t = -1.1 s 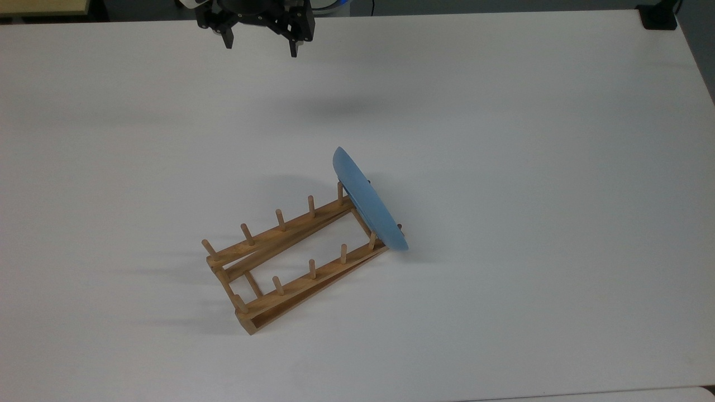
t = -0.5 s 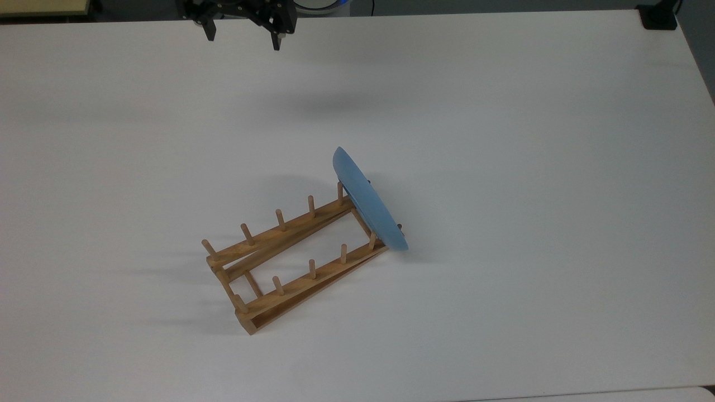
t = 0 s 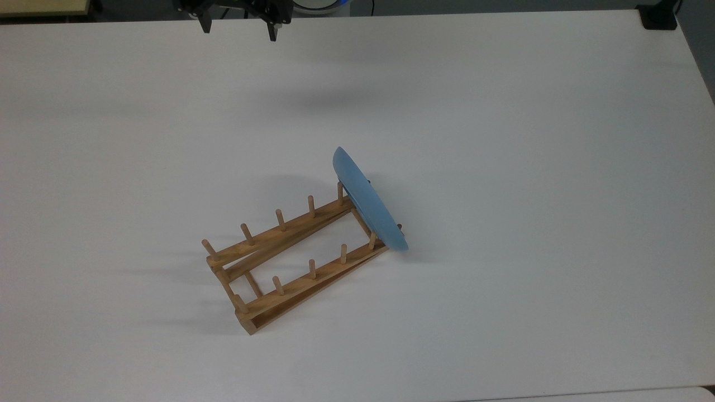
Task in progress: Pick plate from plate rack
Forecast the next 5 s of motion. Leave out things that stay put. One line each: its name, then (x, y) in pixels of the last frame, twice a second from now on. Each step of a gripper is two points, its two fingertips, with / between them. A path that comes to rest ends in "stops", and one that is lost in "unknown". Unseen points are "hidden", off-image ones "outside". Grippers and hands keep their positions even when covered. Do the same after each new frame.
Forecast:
blue plate: (370, 199) (370, 199) (370, 199) (370, 199) (370, 199) (370, 199) (372, 212) (373, 210) (379, 199) (384, 184) (390, 138)
gripper: (210, 29)/(271, 37) (217, 39)/(278, 46) (257, 97)/(322, 100) (321, 134)/(369, 134) (332, 171)/(373, 173) (336, 178)/(371, 179) (348, 188)/(354, 188) (346, 188)/(351, 188) (343, 176)/(347, 176) (347, 171)/(352, 171) (346, 124)/(351, 123)

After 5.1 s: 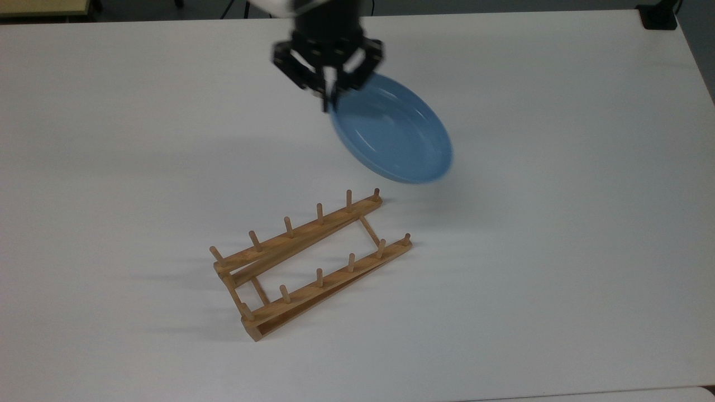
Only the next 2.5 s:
blue plate: (391, 128) (293, 107) (264, 123) (244, 136) stops
gripper: (326, 108)/(331, 108) (239, 102)/(243, 102) (210, 139)/(213, 138) (170, 130)/(190, 128) (160, 113)/(211, 118) (226, 30)/(285, 36)

